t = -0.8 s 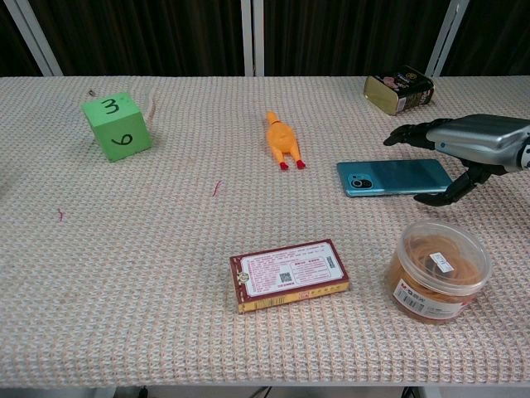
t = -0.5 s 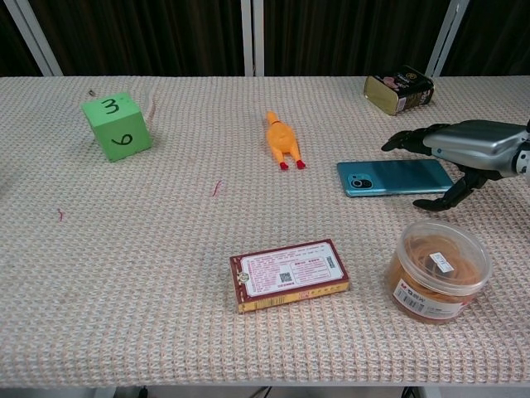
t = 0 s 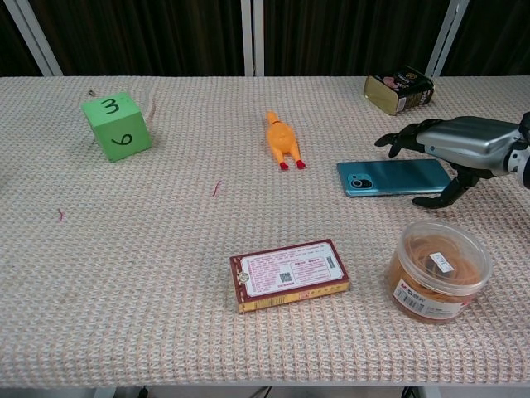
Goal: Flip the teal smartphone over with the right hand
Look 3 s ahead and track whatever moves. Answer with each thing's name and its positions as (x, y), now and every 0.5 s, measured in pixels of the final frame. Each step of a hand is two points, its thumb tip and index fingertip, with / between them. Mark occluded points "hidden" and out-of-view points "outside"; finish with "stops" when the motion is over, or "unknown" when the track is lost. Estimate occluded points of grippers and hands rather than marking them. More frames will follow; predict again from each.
teal smartphone: (395, 177) (395, 177) (395, 177) (398, 166) (404, 159) (406, 158) (396, 158)
silver and black robot hand: (413, 201)/(375, 144) (411, 199)/(373, 148) (406, 195)/(373, 157) (407, 176)/(381, 150) (406, 157)/(381, 128) (400, 141)/(373, 101) (396, 124)/(369, 70)

